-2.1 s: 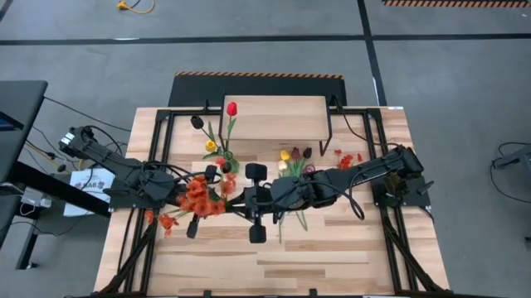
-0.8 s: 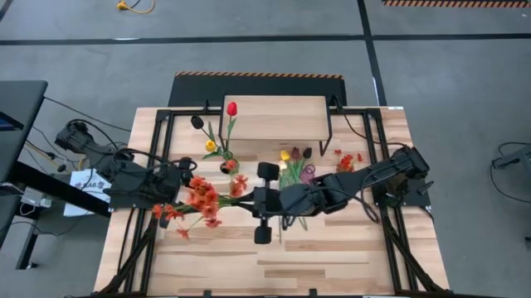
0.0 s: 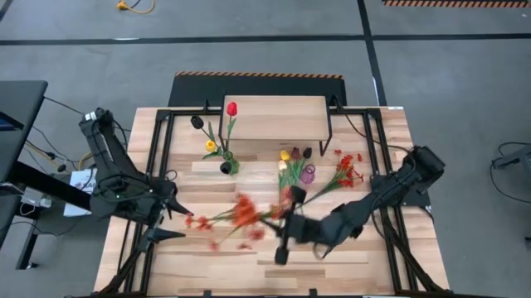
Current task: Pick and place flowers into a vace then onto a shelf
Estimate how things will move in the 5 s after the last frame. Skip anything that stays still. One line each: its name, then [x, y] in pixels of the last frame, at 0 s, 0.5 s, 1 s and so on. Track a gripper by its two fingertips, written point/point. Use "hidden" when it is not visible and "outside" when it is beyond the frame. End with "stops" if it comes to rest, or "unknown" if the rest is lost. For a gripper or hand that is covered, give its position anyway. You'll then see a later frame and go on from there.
orange flower bouquet: [242, 218] [275, 151] [276, 129] [267, 125] [257, 122] [252, 124] [243, 124] [249, 123] [248, 125] [245, 127] [242, 127]
robot's left gripper: [193, 216]/[186, 235] [192, 200]/[190, 219] stops
robot's right gripper: [254, 213]/[254, 213] [265, 157]/[265, 157] [263, 137]/[263, 137] [254, 129]/[254, 129] [247, 131]/[247, 131] [244, 134]/[244, 134] [239, 133]/[239, 133] [243, 132]/[243, 132] [242, 133]/[242, 133] [238, 134]/[238, 134] [237, 136]/[237, 135]

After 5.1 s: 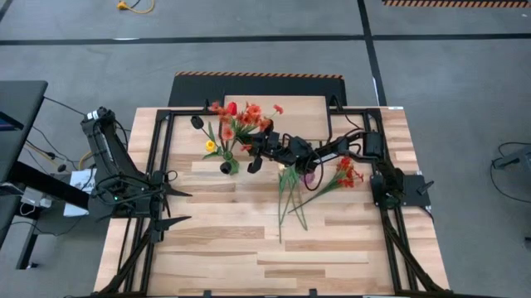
orange flower bouquet: [241, 127] [234, 132] [226, 137] [224, 138] stops
robot's left gripper: [192, 197]/[191, 216] [192, 197]/[191, 216] [192, 197]/[191, 216] [192, 197]/[191, 216] [192, 197]/[191, 216] [192, 197]/[191, 216] [192, 204]/[189, 224] [189, 224]/[181, 244] [189, 220]/[182, 240] stops
robot's right gripper: [237, 136]/[237, 135] [229, 143]/[231, 137] [224, 150]/[226, 140] [225, 153]/[227, 143] [232, 155]/[235, 144] [253, 164]/[254, 155] [268, 181]/[268, 175] [281, 192]/[282, 187] [301, 200]/[303, 196] [302, 204]/[305, 202] [290, 195]/[293, 193]

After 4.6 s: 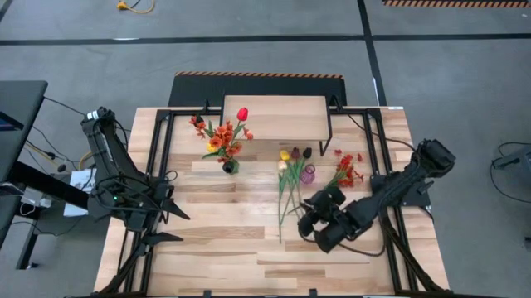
yellow tulip: [293, 181] [293, 181] [293, 181] [293, 181] [293, 181] [292, 181] [291, 181] [290, 182] [284, 184] [278, 186] [278, 186]
white tulip: [281, 195] [281, 195] [281, 195] [281, 195] [281, 195] [281, 195] [281, 195] [279, 196] [276, 199] [273, 204] [273, 204]
robot's right gripper: [301, 203]/[304, 200] [287, 193]/[290, 191] [284, 191]/[287, 189] [288, 191]/[292, 189] [290, 192]/[293, 190] [290, 194]/[293, 192] [290, 196]/[293, 194] [287, 196]/[290, 194] [288, 195]/[289, 194] stops

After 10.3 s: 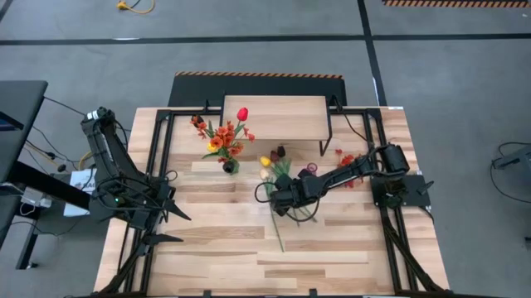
yellow tulip: [279, 185] [274, 190] [274, 192] [275, 193] [276, 192] [275, 189] [273, 186] [278, 185] [285, 179] [305, 154] [314, 137]
burgundy tulip: [289, 182] [281, 185] [281, 185] [281, 186] [281, 188] stops
robot's right gripper: [285, 192]/[289, 188] [282, 197]/[283, 196] [282, 196]/[282, 195] [283, 196]/[283, 196] [283, 193]/[283, 193] [282, 193]/[282, 193] [279, 192]/[280, 192] [285, 194]/[285, 194] [290, 192]/[290, 191] [312, 162]/[312, 161] [314, 141]/[315, 141]

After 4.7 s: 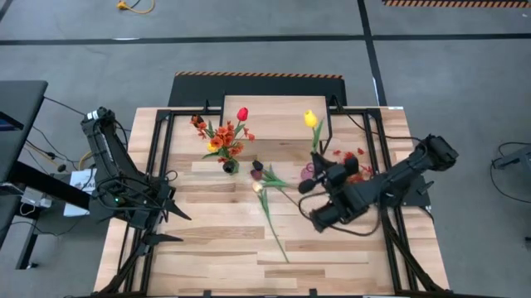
yellow tulip: [314, 142] [314, 134] [314, 126] [312, 127] [312, 130] [309, 133] [311, 133] [312, 132] [309, 133] [295, 145] [295, 145]
robot's right gripper: [313, 152]/[314, 152] [313, 136]/[314, 136] [310, 133]/[310, 133] [309, 136]/[310, 136] [308, 139]/[310, 139] [308, 142]/[309, 142] [308, 142]/[309, 142] [308, 142]/[309, 142] [307, 142]/[310, 142] [307, 144]/[310, 143] [303, 156]/[305, 154]

